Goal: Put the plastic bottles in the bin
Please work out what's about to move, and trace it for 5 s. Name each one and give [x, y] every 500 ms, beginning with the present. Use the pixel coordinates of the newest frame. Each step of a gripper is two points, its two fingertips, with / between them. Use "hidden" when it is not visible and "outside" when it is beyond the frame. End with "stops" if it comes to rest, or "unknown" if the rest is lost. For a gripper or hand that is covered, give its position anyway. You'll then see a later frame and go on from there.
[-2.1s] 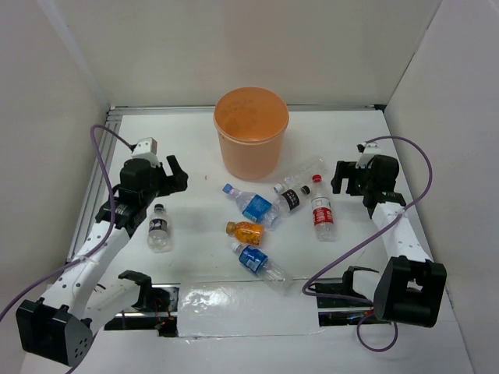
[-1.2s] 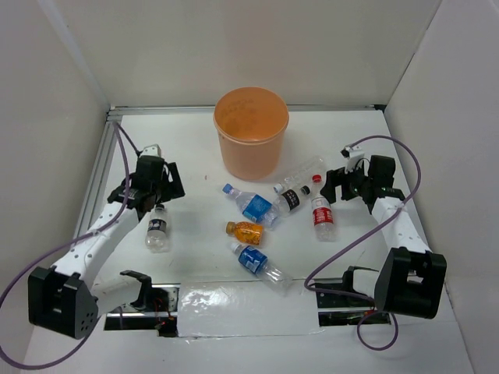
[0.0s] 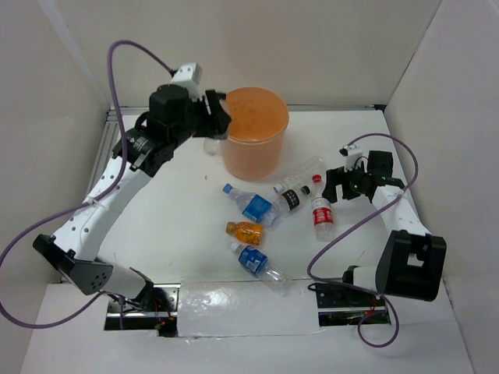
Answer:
clear bottle with black label: [216, 129] [249, 115] hidden hidden hidden hidden hidden hidden hidden hidden hidden
red-label bottle with red cap: [322, 209] [323, 209] [329, 194] [330, 113] [270, 93] [240, 132] [246, 140] stops
blue-label bottle with white cap: [261, 266] [261, 266] [261, 266] [261, 266] [263, 266] [267, 268] [270, 274] [267, 231] [258, 117] hidden hidden
robot's left gripper: [210, 118]/[230, 117] [243, 104]/[268, 105] [227, 136]/[253, 140] [224, 230]/[248, 219] [236, 252]/[256, 234] [246, 260]/[266, 243] [255, 266]/[267, 259] [270, 251]/[284, 247] [243, 106]/[258, 102] [224, 96]/[244, 94] [221, 129]/[251, 131]
robot's right gripper: [323, 195]/[344, 188] [320, 199]/[339, 193] [319, 202]/[327, 200] [319, 110]/[329, 100] [233, 94]/[242, 73] [268, 93]/[281, 74] [306, 131]/[320, 120] [320, 147]/[333, 139] [328, 158]/[333, 153] [314, 192]/[316, 168] [295, 209]/[288, 187]

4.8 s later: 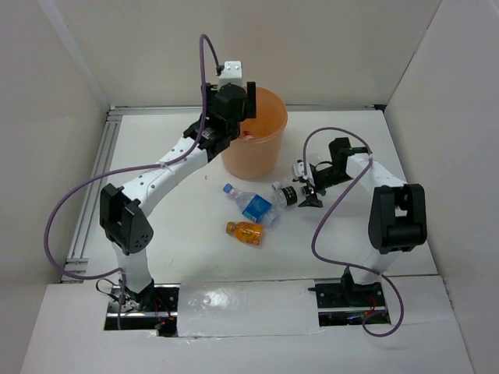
clear bottle with black label: [288, 196] [289, 198] [298, 163] [278, 149] [260, 139] [260, 139] [260, 139] [260, 139] hidden hidden hidden
small orange bottle: [246, 232] [246, 232] [246, 234] [247, 235] [247, 237] hidden hidden [256, 124] stops
clear unlabelled bottle: [299, 171] [299, 171] [299, 172] [299, 172] [299, 172] [299, 172] [299, 172] [298, 173] [292, 177] [309, 135] [249, 94]
robot's left gripper: [218, 100]/[247, 99] [209, 190]/[236, 192] [221, 219]/[245, 226] [227, 233]/[251, 224] [236, 240]/[257, 232] [240, 226]/[258, 225] [243, 115]/[263, 112] [231, 107]/[259, 103] [214, 191]/[239, 183] [223, 205]/[244, 195] [230, 204]/[250, 192]
robot's right gripper: [298, 206]/[293, 182] [290, 212]/[283, 193] [298, 175]/[296, 160] [253, 116]/[254, 95] [269, 122]/[277, 92] [311, 147]/[313, 142] [312, 178]/[315, 153] [308, 172]/[305, 147] [302, 182]/[296, 168] [322, 147]/[324, 130] [254, 109]/[255, 91]

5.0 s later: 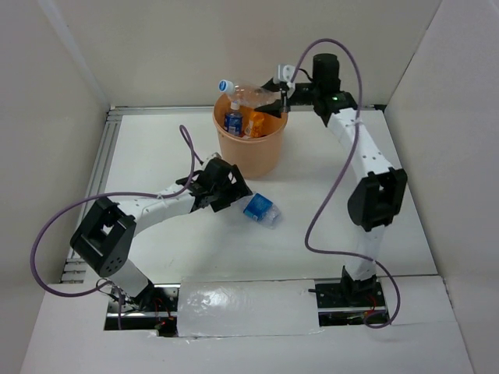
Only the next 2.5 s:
clear unlabelled bottle: [249, 94] [250, 126] stops
blue-label bottle with blue cap: [254, 205] [254, 205] [259, 203] [256, 190] [251, 110] [248, 109]
robot's left gripper: [230, 204]/[250, 192] [230, 206]/[250, 196] [252, 199]/[252, 199] [251, 181]/[251, 181] [244, 108]/[244, 108] [221, 104]/[247, 95]
robot's right gripper: [254, 109]/[255, 91] [272, 114]/[276, 85] [306, 161]/[312, 135] [312, 182]/[318, 165] [314, 199]/[317, 189] [312, 210]/[321, 189]

